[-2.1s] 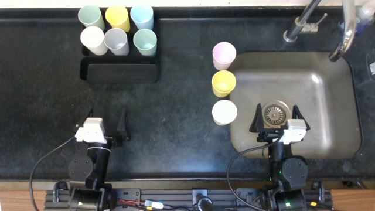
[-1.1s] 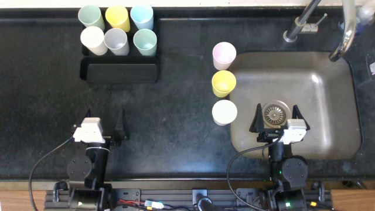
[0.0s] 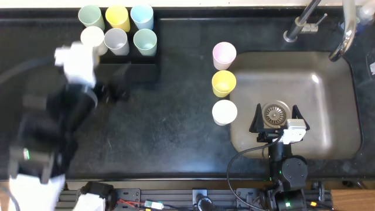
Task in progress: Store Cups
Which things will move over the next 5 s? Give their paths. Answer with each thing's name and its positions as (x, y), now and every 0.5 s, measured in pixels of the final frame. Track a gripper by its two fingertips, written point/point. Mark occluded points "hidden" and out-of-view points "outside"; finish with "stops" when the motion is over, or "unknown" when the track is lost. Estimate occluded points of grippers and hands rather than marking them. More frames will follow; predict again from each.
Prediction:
pink cup: (224, 56) (224, 56) (224, 56) (223, 54) (170, 51) (81, 48) (73, 62) (81, 63) (85, 64) (88, 63) hidden
robot's left gripper: (90, 58)/(127, 64) (170, 40)/(204, 39) (195, 46)/(224, 44) (203, 50)/(221, 49) (205, 43)/(206, 43) (52, 33)/(53, 33) (67, 69)/(68, 69) (72, 65)/(72, 65) (75, 65)/(77, 65) (61, 62)/(83, 56) (165, 58)/(195, 61)

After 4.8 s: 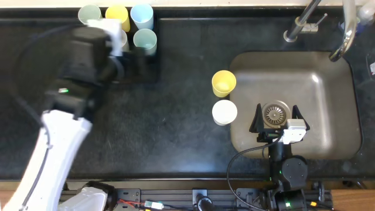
yellow cup: (224, 84) (224, 84) (224, 84) (168, 69) (98, 51) (107, 57) (111, 63) stops
robot's left gripper: (114, 48)/(147, 48) (196, 79)/(223, 83) (201, 78)/(219, 80) (178, 57)/(179, 57) (93, 62)/(94, 61) (104, 67)/(104, 66) (109, 72)/(109, 71) (110, 73)/(112, 68) (66, 3)/outside (70, 77)/(107, 77) (92, 106)/(122, 108)

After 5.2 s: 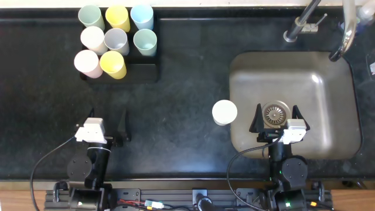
white cup: (224, 113) (224, 113) (224, 113) (224, 113) (225, 113) (226, 113) (224, 110) (198, 89) (144, 47) (142, 61) (143, 65)
robot's right gripper: (262, 105)/(296, 107) (262, 105)/(296, 107) (262, 105)/(296, 107) (271, 96)/(312, 95) (236, 112)/(266, 110) (229, 116)/(253, 114) (237, 111)/(237, 111) (214, 83)/(214, 83) (160, 48)/(161, 48) (155, 60)/(155, 60) (157, 64)/(157, 64)

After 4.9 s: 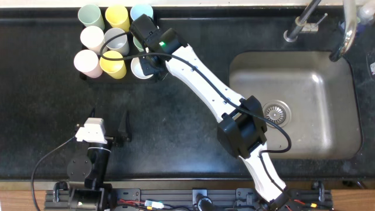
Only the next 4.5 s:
robot's right gripper: (157, 65)/(157, 65) (156, 64)/(158, 63) (150, 65)/(164, 61) (241, 31)/(280, 27) (255, 101)/(292, 97) (258, 104)/(295, 101) (252, 108)/(286, 105) stops

